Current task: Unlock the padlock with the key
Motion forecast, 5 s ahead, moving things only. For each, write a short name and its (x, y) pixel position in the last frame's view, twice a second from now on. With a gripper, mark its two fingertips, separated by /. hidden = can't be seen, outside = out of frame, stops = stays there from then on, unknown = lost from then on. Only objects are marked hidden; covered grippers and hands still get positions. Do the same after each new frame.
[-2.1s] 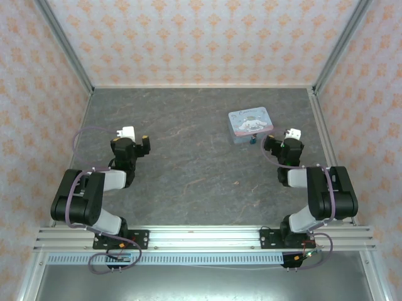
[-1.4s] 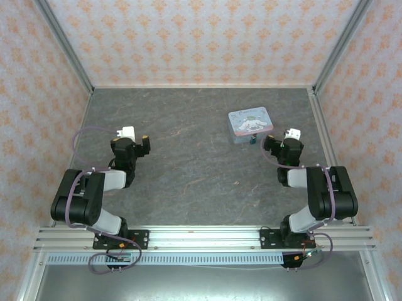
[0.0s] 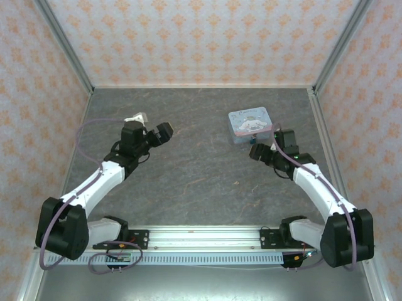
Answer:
small silver key: (236, 183) (236, 183) (236, 183) (236, 183) (236, 183) (229, 166) (221, 144) (214, 126) (218, 124) (220, 123) (214, 127)
robot's left gripper: (150, 134)/(168, 126) (158, 138)/(175, 129) (158, 137)/(175, 129) (158, 137)/(174, 128) (156, 136)/(173, 128) (158, 134)/(175, 126) (181, 123)/(193, 119) (201, 120)/(209, 119) (201, 119)/(209, 115) (207, 122)/(212, 113) (210, 131)/(213, 123)
robot's right gripper: (254, 152)/(270, 158) (235, 178)/(247, 179) (236, 182)/(243, 181) (237, 182)/(241, 182) (238, 182)/(238, 182) (230, 171)/(230, 171) (220, 136)/(220, 136) (217, 127)/(217, 127) (224, 125)/(224, 125) (224, 124)/(224, 123) (216, 127)/(216, 127)

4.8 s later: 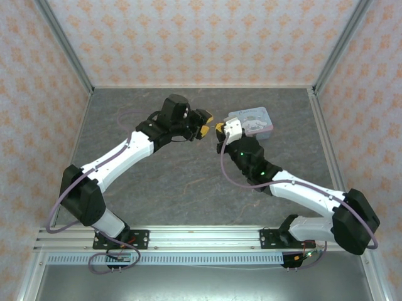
small silver key: (215, 126) (213, 128) (212, 128) (212, 128) (210, 116) (213, 113) (214, 113) (214, 112) (213, 112) (212, 112) (220, 121)
robot's left gripper: (208, 128)/(212, 119) (211, 131)/(213, 125) (212, 127)/(212, 127) (210, 125)/(210, 125) (207, 106)/(207, 106) (213, 105)/(213, 105) (214, 106)/(214, 106) (213, 104)/(213, 104) (212, 105)/(212, 105) (211, 105)/(212, 105) (202, 107)/(212, 107)
robot's right gripper: (219, 125)/(219, 125) (215, 127)/(215, 127) (217, 129)/(217, 129) (218, 132)/(230, 126) (219, 125)/(227, 125) (217, 113)/(218, 117) (219, 105)/(217, 111) (216, 109)/(214, 114) (213, 111)/(212, 113) (214, 113)/(214, 113) (226, 119)/(226, 119)

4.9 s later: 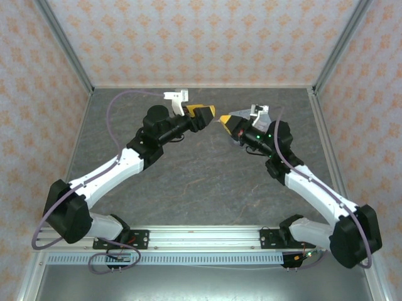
small silver key: (218, 120) (226, 122) (222, 118) (222, 116) (221, 119) (220, 121) (220, 122) (220, 123) (219, 123) (220, 126) (241, 131)
robot's left gripper: (203, 106)/(213, 107) (210, 111)/(216, 104) (220, 114)/(222, 107) (221, 113)/(222, 109) (221, 113)/(221, 113) (221, 114)/(221, 114) (221, 116)/(222, 116) (222, 116)/(222, 116) (222, 116)/(222, 116) (218, 116)/(223, 116) (203, 115)/(218, 110)
robot's right gripper: (222, 119)/(222, 119) (231, 121)/(231, 121) (226, 117)/(226, 117) (224, 116)/(224, 116) (228, 116)/(230, 118) (228, 121)/(231, 122) (222, 123)/(224, 124) (220, 124)/(221, 125) (220, 125)/(220, 126) (220, 127)/(220, 127) (242, 133)/(242, 133)

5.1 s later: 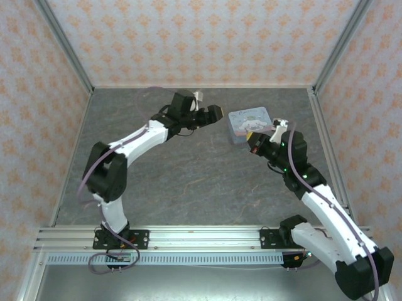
small silver key: (246, 132) (258, 137) (257, 136) (256, 136) (255, 136) (254, 136) (239, 138) (219, 122) (215, 121) (211, 120) (209, 123)
light blue cartoon tin box: (250, 125) (250, 125) (250, 125) (244, 129) (228, 133) (219, 130) (217, 129) (215, 129) stops
small teal padlock: hidden (253, 140) (253, 140) (246, 144) (226, 150) (212, 144) (209, 142) (209, 142) (209, 142) (209, 142) hidden
robot's left gripper: (206, 120)/(221, 114) (222, 132)/(237, 125) (226, 136)/(238, 129) (218, 139)/(231, 133) (197, 142)/(209, 136) (186, 132)/(200, 126) (177, 131)/(194, 125) (179, 136)/(196, 137) (184, 140)/(201, 144) (189, 144)/(203, 148) (194, 150)/(206, 153)
robot's right gripper: (249, 134)/(249, 134) (260, 139)/(260, 139) (259, 139)/(259, 139) (259, 139)/(259, 139) (258, 139)/(258, 139) (256, 139)/(256, 139) (240, 142)/(240, 142) (222, 125)/(222, 125) (213, 121)/(213, 121) (212, 122)/(212, 123) (209, 128)/(209, 128)

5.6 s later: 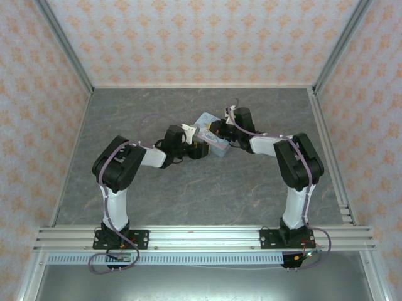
small silver key: (207, 126) (207, 126) (207, 126) (206, 126) (206, 126) (206, 127) (224, 142) (222, 155) (220, 155) stops
robot's left gripper: (200, 146)/(209, 148) (201, 146)/(208, 148) (201, 146)/(209, 149) (205, 149)/(212, 152) (206, 149)/(210, 150) (207, 149)/(210, 150) (206, 149)/(209, 148) (209, 149)/(212, 148) stops
robot's right gripper: (208, 128)/(208, 128) (208, 128)/(208, 128) (208, 128)/(208, 128) (208, 129)/(208, 129) (207, 129)/(207, 129) (208, 130)/(208, 130) (226, 142)/(226, 142) (225, 157)/(225, 157) (223, 156)/(223, 156) stops

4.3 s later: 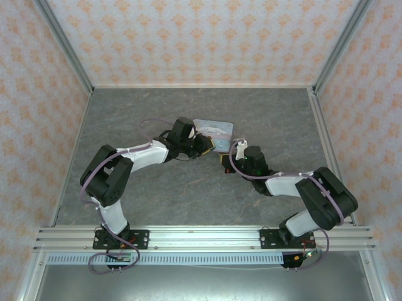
robot's right gripper: (222, 156)/(222, 156) (221, 155)/(221, 155) (220, 154)/(220, 154) (219, 154)/(219, 154) (218, 153)/(218, 153) (218, 153)/(218, 153) (218, 152)/(218, 152) (218, 153)/(218, 153) (217, 153)/(217, 153) stops

